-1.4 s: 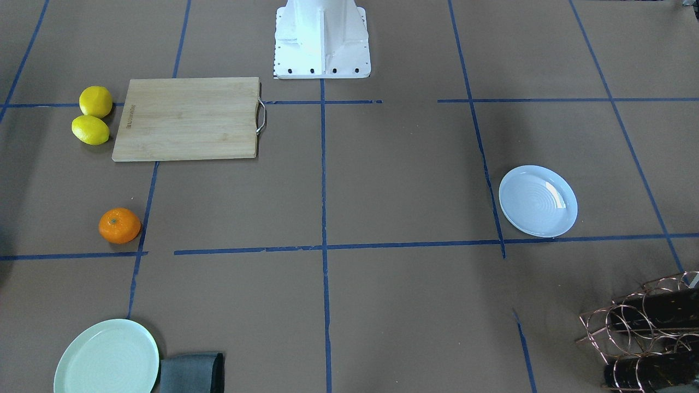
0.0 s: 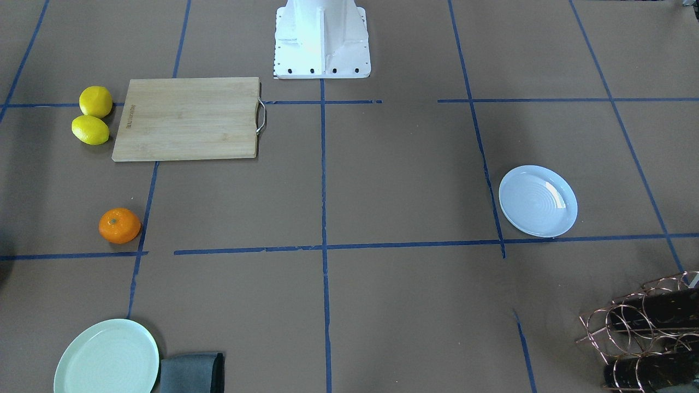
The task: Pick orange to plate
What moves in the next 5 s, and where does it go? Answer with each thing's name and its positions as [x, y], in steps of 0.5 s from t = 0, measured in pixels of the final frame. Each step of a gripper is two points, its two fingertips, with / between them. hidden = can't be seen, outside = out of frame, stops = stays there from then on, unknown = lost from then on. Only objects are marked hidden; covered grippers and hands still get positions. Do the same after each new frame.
light blue plate: [537, 201] [537, 201] [537, 201] [537, 201] [537, 201] [537, 201] [534, 202] [531, 204] [527, 206] [474, 209] [411, 213]
robot's left gripper: outside outside/[677, 179] [666, 203]/[627, 190] [602, 206]/[567, 198] [583, 203]/[549, 198] [582, 205]/[551, 201] [568, 204]/[559, 203] [564, 195]/[563, 195] [567, 204]/[566, 203] [499, 211]/[498, 211] [420, 207]/[419, 207]
robot's right gripper: outside outside outside outside outside outside outside outside outside [81, 197]/[36, 201] [123, 212]/[81, 216]

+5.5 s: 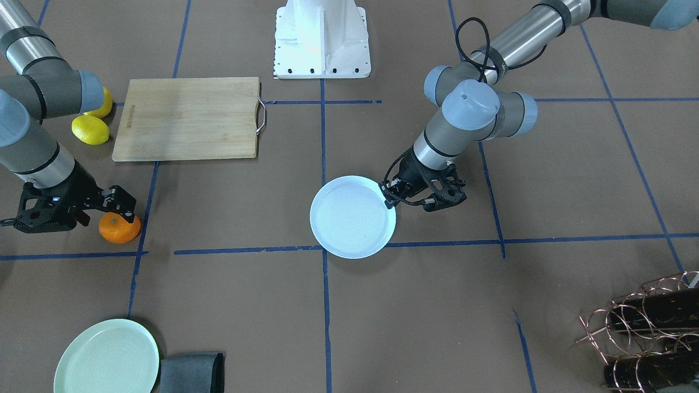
light blue plate: [353, 216] [342, 215] [330, 213] stops
orange: [119, 226] [119, 226] [119, 226] [119, 226] [119, 226] [126, 223] [143, 222] [192, 223] [257, 221] [323, 220] [327, 217]
robot's left gripper: [385, 205]/[385, 205] [368, 202]/[367, 202] [368, 193]/[349, 195] [376, 191]/[344, 194] [379, 194]/[347, 197] [381, 196]/[349, 198] [397, 203]/[364, 204] [482, 214]/[444, 208] [567, 224]/[524, 218] [596, 224]/[553, 220] [604, 225]/[561, 222]
robot's right gripper: [131, 221]/[89, 224] [132, 222]/[90, 225] [133, 230]/[90, 232] [135, 235]/[93, 236] [139, 229]/[98, 231] [146, 225]/[106, 227] [155, 219]/[121, 223] [211, 221]/[177, 225] [303, 225]/[269, 228] [348, 217]/[316, 220] [342, 212]/[309, 213]

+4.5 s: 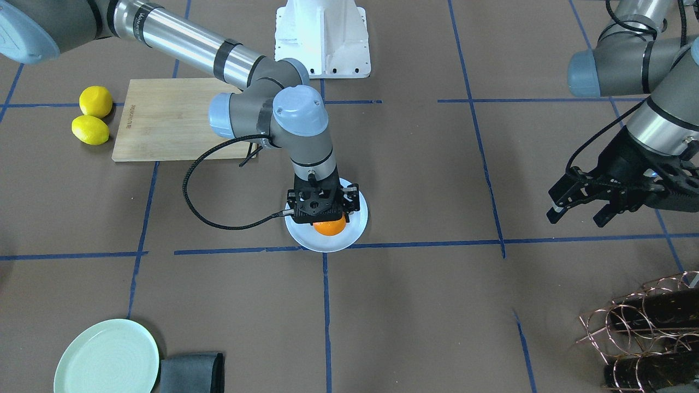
robot's left gripper: [597, 224]/[554, 220] [604, 225]/[562, 222] [621, 226]/[578, 225] [684, 238]/[636, 235] outside outside outside outside stops
robot's right gripper: [348, 216]/[317, 219] [343, 211]/[308, 212] [341, 206]/[299, 206] [220, 218]/[168, 222] [27, 227]/outside outside outside outside outside stops

